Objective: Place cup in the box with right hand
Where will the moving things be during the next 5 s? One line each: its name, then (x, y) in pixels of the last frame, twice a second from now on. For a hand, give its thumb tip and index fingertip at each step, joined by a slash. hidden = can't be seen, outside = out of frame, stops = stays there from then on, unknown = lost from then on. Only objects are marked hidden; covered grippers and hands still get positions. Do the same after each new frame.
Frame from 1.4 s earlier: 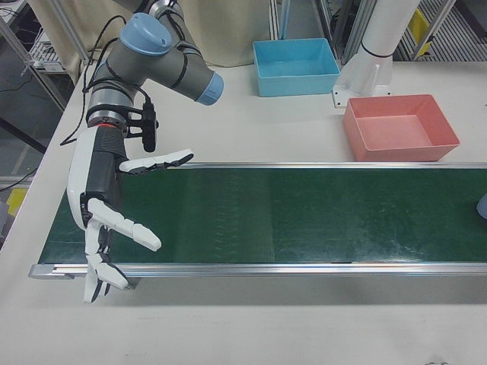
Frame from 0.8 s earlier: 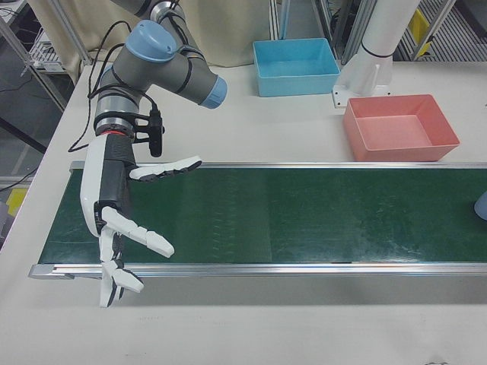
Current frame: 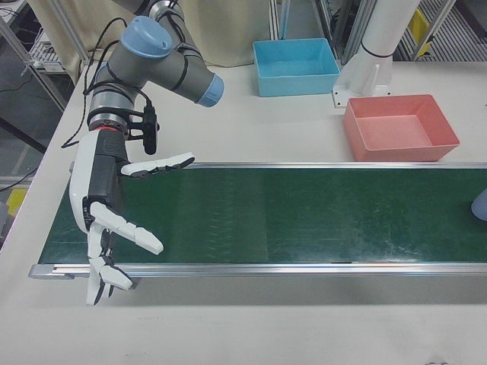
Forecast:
blue plastic cup: (481, 205) (480, 205) (479, 204) (478, 204) (477, 203) (477, 202) (475, 201) (474, 200) stops
five-fingered robot hand: (193, 157)/(161, 250) (201, 160)/(174, 249) (208, 163)/(187, 249) (216, 165)/(199, 249) (222, 164)/(207, 251) (229, 164)/(214, 254) (257, 165)/(251, 252) (290, 163)/(295, 246) (317, 164)/(329, 242) (335, 168)/(349, 238) (326, 165)/(333, 235)

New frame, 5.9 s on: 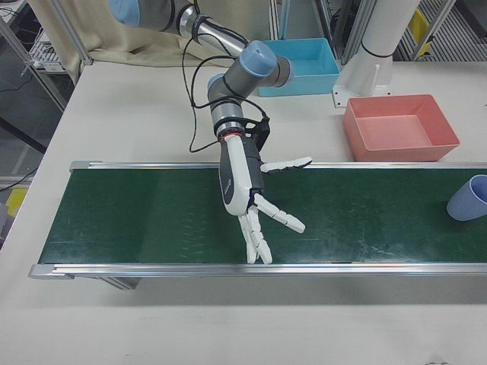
blue plastic cup: (470, 198) (468, 198) (466, 198) (465, 198) (464, 198) (462, 198) (461, 198) (459, 198) (458, 198) (456, 198) (453, 198)
five-fingered robot hand: (310, 160)/(303, 229) (312, 159)/(305, 228) (314, 159)/(307, 228) (316, 159)/(311, 228) (337, 166)/(337, 234) (358, 172)/(362, 240) (378, 174)/(387, 239) (398, 171)/(411, 231) (405, 171)/(420, 227) (408, 172)/(423, 225) (410, 172)/(423, 225)

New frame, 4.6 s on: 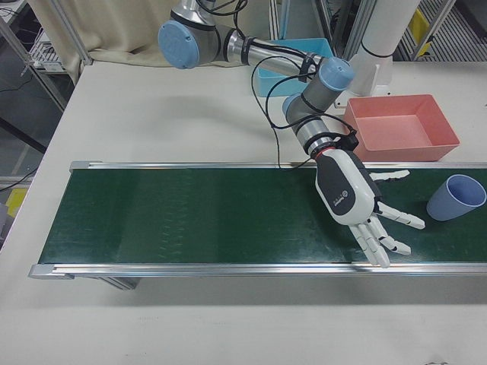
blue plastic cup: (456, 198) (453, 198) (451, 198) (448, 198) (446, 198) (444, 198) (441, 198) (439, 198) (437, 198) (434, 198) (432, 197)
five-fingered robot hand: (408, 173)/(423, 225) (410, 172)/(423, 225) (413, 172)/(425, 224) (415, 172)/(427, 223) (414, 174)/(426, 223) (414, 173)/(427, 224) (415, 171)/(428, 224) (415, 170)/(428, 224) stops

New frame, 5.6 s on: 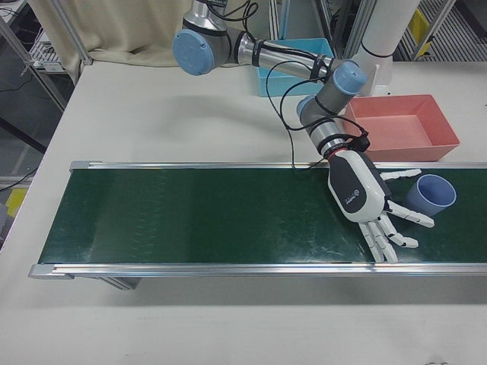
blue plastic cup: (429, 197) (427, 197) (425, 197) (423, 197) (421, 197) (419, 196) (418, 196) (418, 193) (429, 182) (439, 170) (449, 139)
five-fingered robot hand: (420, 171)/(433, 224) (421, 171)/(434, 224) (422, 171)/(435, 223) (423, 172)/(436, 223) (424, 173)/(436, 223) (424, 173)/(437, 222) (425, 173)/(437, 221) (426, 171)/(440, 217) (430, 162)/(455, 200) (434, 152)/(469, 183) (441, 124)/(478, 147)

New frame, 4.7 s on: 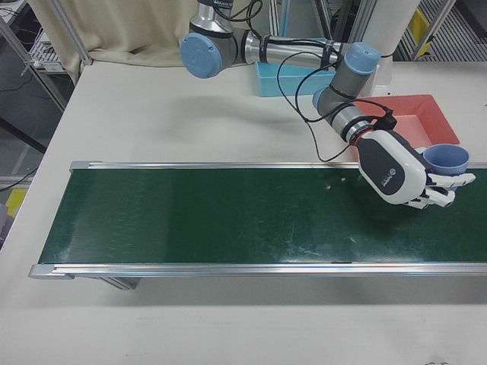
blue plastic cup: (443, 166) (452, 125) (461, 84) (431, 76) (434, 73) (438, 70) (433, 77) (421, 92) (408, 107) (403, 114) (403, 114)
five-fingered robot hand: (435, 149)/(474, 177) (443, 111)/(480, 132) (452, 73)/(485, 87) (423, 61)/(454, 78) (427, 58)/(458, 79) (430, 55)/(461, 79) (426, 62)/(460, 86) (417, 77)/(455, 98) (407, 92)/(450, 110) (379, 112)/(411, 137) (337, 134)/(347, 175)

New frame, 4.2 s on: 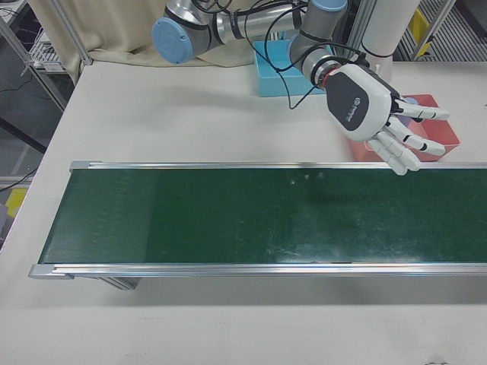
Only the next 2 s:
five-fingered robot hand: (403, 99)/(448, 115) (361, 121)/(384, 153) (318, 144)/(319, 191) (277, 166)/(256, 228) (261, 168)/(230, 234)

